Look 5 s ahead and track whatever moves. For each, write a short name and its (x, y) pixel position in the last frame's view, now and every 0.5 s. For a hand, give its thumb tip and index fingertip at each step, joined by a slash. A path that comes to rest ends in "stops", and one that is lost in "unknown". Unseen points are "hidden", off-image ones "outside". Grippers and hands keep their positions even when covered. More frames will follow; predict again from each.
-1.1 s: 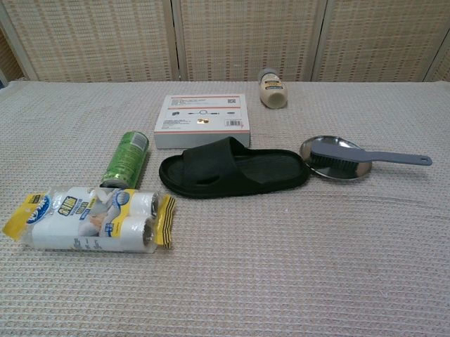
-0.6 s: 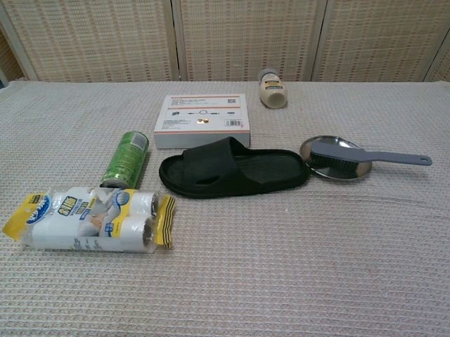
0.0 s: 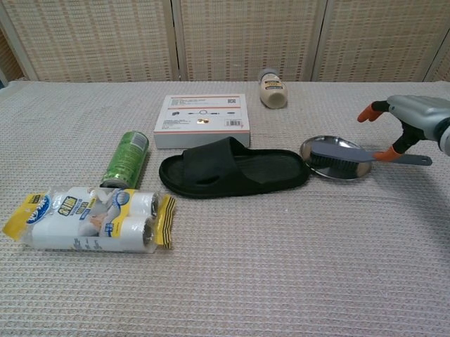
grey long-handled shoe brush: (357, 156) (352, 156) (357, 158) (357, 158) (354, 158) (355, 159) (355, 160) (355, 161) (335, 139) (297, 143) (292, 150)
right robot hand: (373, 155)/(359, 120) (351, 160)/(338, 130) (347, 164)/(333, 132) (353, 168)/(342, 136) (339, 169)/(327, 138) (340, 169)/(330, 143) (338, 167)/(333, 148) (338, 167)/(333, 148) (321, 149)/(314, 128) (285, 155)/(273, 135) (281, 163)/(269, 145)

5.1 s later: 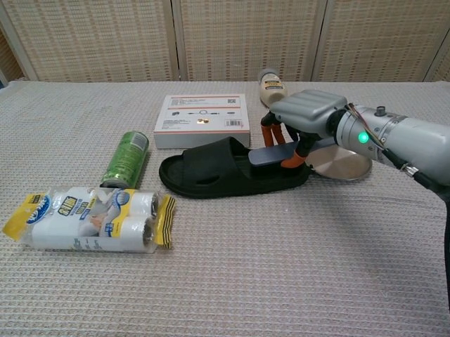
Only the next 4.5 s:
grey long-handled shoe brush: (293, 151) (273, 158) (275, 159) (275, 160) (278, 159) (274, 160) (291, 144) (341, 138) (352, 151) (359, 153)
right robot hand: (282, 164)/(270, 147) (265, 171)/(253, 153) (268, 172)/(255, 153) (268, 173)/(254, 154) (272, 172)/(259, 152) (269, 174)/(255, 153) (284, 156)/(271, 136) (332, 150)/(321, 131) (341, 162)/(331, 143) (349, 161)/(324, 127)

